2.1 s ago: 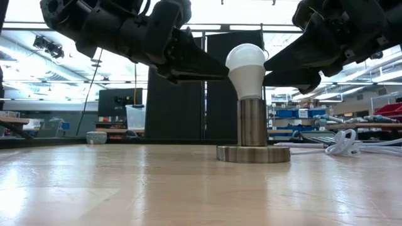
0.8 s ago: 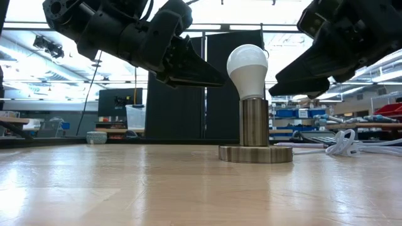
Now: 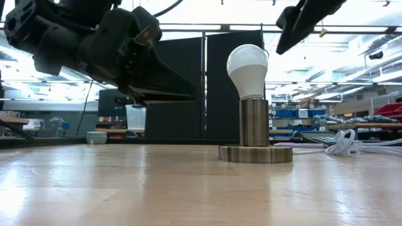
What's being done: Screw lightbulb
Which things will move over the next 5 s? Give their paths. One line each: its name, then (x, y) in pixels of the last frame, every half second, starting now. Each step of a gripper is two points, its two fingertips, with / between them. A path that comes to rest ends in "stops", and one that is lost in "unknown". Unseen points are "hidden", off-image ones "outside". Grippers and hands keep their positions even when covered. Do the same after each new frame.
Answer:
robot's left gripper: (197, 101)/(198, 96) (197, 103)/(198, 98) (174, 109)/(175, 105) (202, 114)/(204, 112) (221, 114)/(228, 112) (233, 122)/(249, 121) (235, 129)/(250, 129) (244, 122)/(261, 122) (246, 124)/(262, 125) (247, 126)/(261, 127) (247, 129)/(260, 131)
robot's right gripper: (295, 35)/(278, 54) (283, 30)/(257, 52) (265, 40)/(243, 61) (257, 35)/(238, 59) (250, 32)/(232, 57) (247, 30)/(229, 56) (244, 32)/(228, 57) (245, 33)/(229, 57) (240, 30)/(226, 55) (239, 30)/(225, 54) (247, 61)/(227, 78)

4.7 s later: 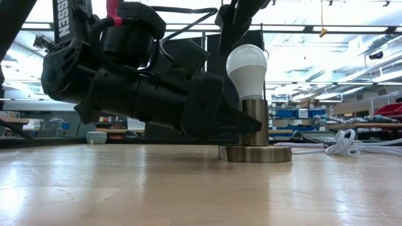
white lightbulb: (247, 73) (247, 73) (248, 73) (251, 73) (251, 72) (251, 71) (252, 71) (253, 70) stops
robot's right gripper: (237, 31)/(221, 56) (249, 66)/(228, 82) (246, 70)/(227, 85) (246, 70)/(227, 85) (258, 74)/(236, 89) (260, 83)/(237, 97) (258, 87)/(239, 98) (259, 89)/(241, 97) (270, 88)/(243, 95) (267, 89)/(244, 95) (249, 87)/(254, 96)

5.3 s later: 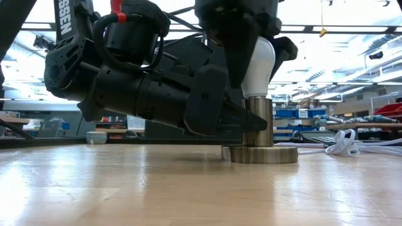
robot's right gripper: (236, 88)/(258, 96) (234, 90)/(265, 97) (234, 92)/(265, 99) (228, 81)/(257, 92) (229, 65)/(254, 82) (238, 64)/(247, 82) (253, 70)/(247, 83) (259, 70)/(244, 80) (261, 72)/(242, 81) (259, 71)/(241, 80) (259, 90)/(240, 95)

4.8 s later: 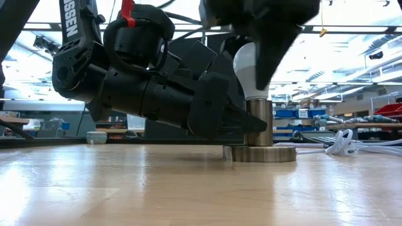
white lightbulb: (254, 72) (249, 72) (244, 72) (246, 72) (246, 72) (246, 72) (246, 71) (246, 69) (246, 57) (249, 44) (261, 46)
robot's right gripper: (261, 89)/(242, 94) (260, 91)/(241, 95) (257, 91)/(244, 95) (256, 88)/(243, 95) (249, 78)/(239, 86) (251, 89)/(239, 94) (248, 87)/(234, 91) (250, 89)/(238, 92) (242, 59)/(234, 67) (244, 54)/(239, 63) (259, 52)/(245, 67)

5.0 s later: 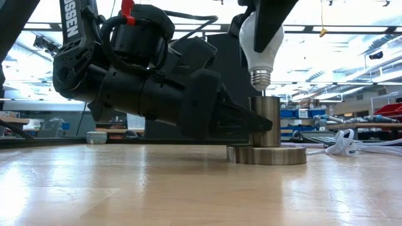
white lightbulb: (261, 46) (259, 56) (261, 58) (262, 60) (267, 60) (268, 63) (261, 62) (269, 55) (282, 54) (276, 60) (272, 62)
brushed metal lamp base: (266, 135) (268, 135) (269, 135) (271, 135) (273, 135) (275, 136) (280, 136) (281, 136) (283, 136) stops
robot's left gripper: (262, 129)/(270, 131) (264, 128)/(272, 130) (268, 129)/(273, 131) (268, 129)/(273, 132) (266, 130)/(273, 131) (263, 130)/(271, 131) (267, 122)/(275, 121) stops
robot's right gripper: (259, 52)/(245, 67) (259, 64)/(241, 79) (270, 82)/(248, 91) (271, 88)/(251, 97) (266, 87)/(262, 95) (261, 88)/(267, 96) (256, 87)/(262, 96) (269, 70)/(272, 80) (286, 71)/(285, 80) (281, 76)/(278, 84) (291, 72)/(284, 84)

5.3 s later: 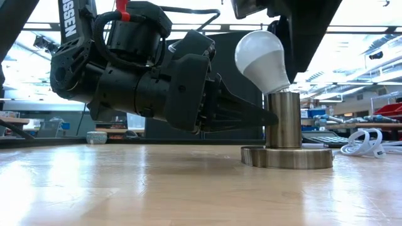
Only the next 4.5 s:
white lightbulb: (264, 63) (265, 63) (271, 63) (271, 63) (271, 63) (271, 63) (272, 64) (271, 53) (273, 32) (279, 17)
robot's left gripper: (267, 124)/(275, 123) (267, 125)/(275, 123) (268, 127)/(274, 127) (266, 129)/(273, 129) (266, 127)/(275, 126) (266, 128)/(274, 128) (266, 129)/(274, 128) (266, 129)/(274, 128) (265, 132)/(273, 133) (267, 133)/(274, 132)
robot's right gripper: (301, 73)/(289, 85) (301, 56)/(291, 75) (295, 48)/(286, 69) (292, 48)/(285, 69) (277, 63)/(271, 82) (264, 76)/(261, 91) (273, 80)/(269, 91) (275, 80)/(271, 89) (272, 38)/(270, 50) (280, 25)/(274, 35)

